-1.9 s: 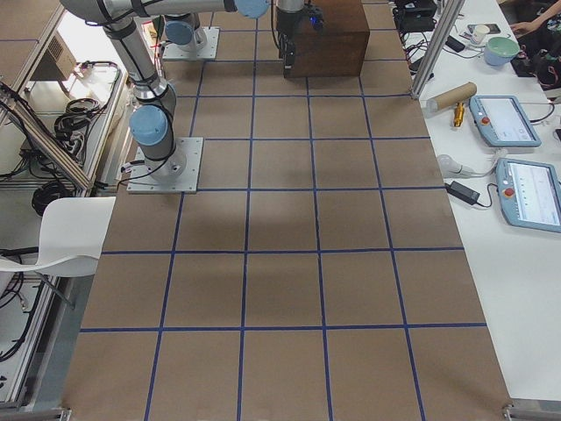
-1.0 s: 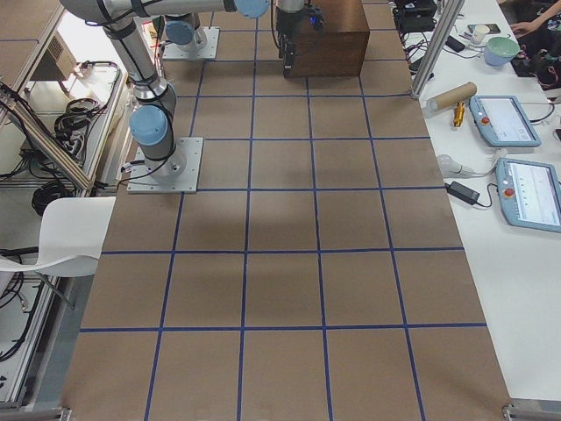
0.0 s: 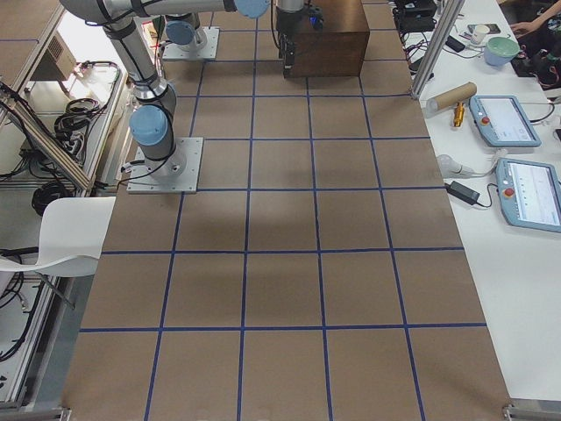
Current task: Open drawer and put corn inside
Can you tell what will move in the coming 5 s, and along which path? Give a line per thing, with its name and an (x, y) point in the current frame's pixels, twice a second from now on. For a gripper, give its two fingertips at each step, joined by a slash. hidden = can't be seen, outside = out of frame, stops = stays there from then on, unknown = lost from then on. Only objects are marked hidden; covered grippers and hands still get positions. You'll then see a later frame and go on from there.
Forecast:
robot's left gripper: outside outside outside outside outside/(310, 0) (316, 4)/(319, 4) (316, 10)/(319, 10) (316, 13)/(319, 13) (315, 16)/(318, 16) (314, 15)/(317, 16) (312, 11)/(316, 13)

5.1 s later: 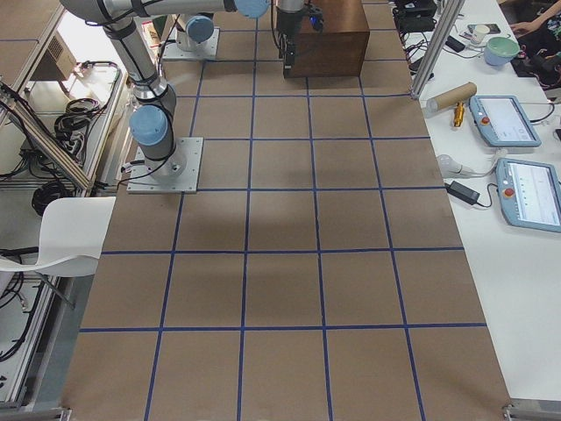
robot's left gripper: (312, 11)/(315, 13) (311, 9)/(314, 11) (308, 6)/(312, 8) (309, 3)/(313, 6) (307, 1)/(311, 3) outside/(311, 2) outside outside outside outside/(300, 5) (300, 4)/(299, 12)

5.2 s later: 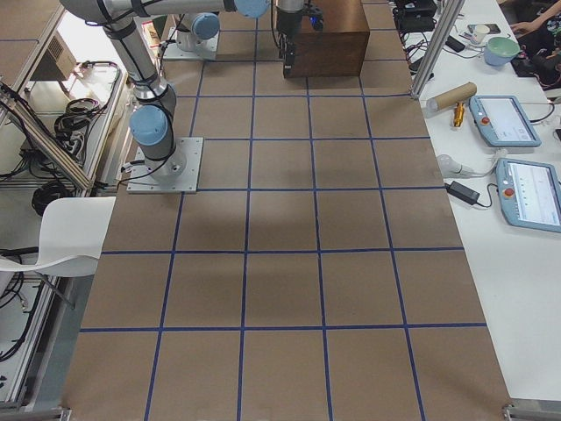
robot's left gripper: (299, 5)/(298, 12) (299, 8)/(298, 12) (299, 10)/(299, 10) (300, 7)/(300, 7) outside outside outside outside outside outside outside

